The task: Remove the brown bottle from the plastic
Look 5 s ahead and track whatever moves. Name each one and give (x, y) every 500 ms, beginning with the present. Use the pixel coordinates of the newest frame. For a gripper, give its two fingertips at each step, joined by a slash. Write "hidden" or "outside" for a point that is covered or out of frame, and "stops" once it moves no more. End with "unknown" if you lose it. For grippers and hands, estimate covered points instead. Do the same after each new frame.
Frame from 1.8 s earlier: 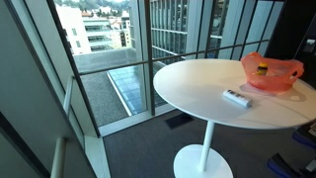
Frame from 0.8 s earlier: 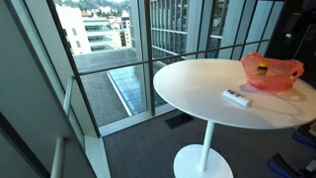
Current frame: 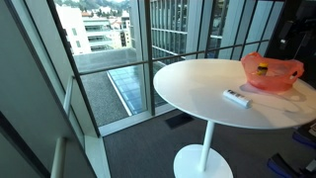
brown bottle with yellow cap: (261, 74) (261, 74) (261, 74) (261, 74) (261, 74) (261, 74) (264, 74) (268, 75) (270, 75) stops
orange plastic bag: (272, 73) (272, 73) (272, 73) (272, 73) (272, 73) (272, 74) (276, 75) (280, 75) (283, 76) stops
gripper: (304, 46)/(284, 49) (301, 52)/(281, 54) (301, 58)/(281, 60) (302, 63)/(282, 64) (295, 64)/(276, 65) (292, 70)/(273, 71) (298, 73)/(279, 75) (313, 74)/(291, 75) outside/(298, 74) (310, 69)/(289, 70) (302, 66)/(282, 68)

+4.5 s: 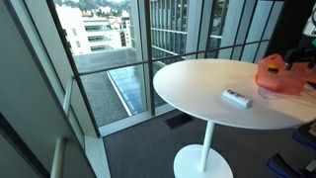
brown bottle with yellow cap: (271, 75) (271, 75) (271, 75) (271, 75) (272, 75) (272, 75) (275, 74) (275, 72) (278, 65) (279, 59) (275, 56)
gripper: (309, 68)/(289, 70) (302, 66)/(282, 68) (301, 68)/(282, 70) (294, 68)/(275, 70) (290, 68)/(272, 69) (288, 64)/(270, 65) (283, 67)/(274, 67) (282, 64)/(273, 64) (285, 57)/(277, 58) (294, 50)/(285, 52) (283, 46)/(275, 48)

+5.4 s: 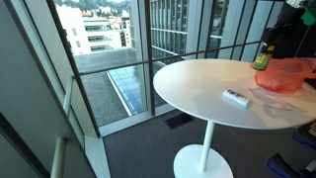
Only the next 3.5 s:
brown bottle with yellow cap: (264, 58) (260, 68) (256, 78) (254, 84) stops
gripper: (272, 49)/(264, 50) (267, 53)/(260, 55) (263, 68)/(256, 70) (260, 74)/(254, 77) (266, 69)/(253, 73) (282, 59)/(266, 62) (302, 46)/(284, 48) (313, 37)/(294, 38)

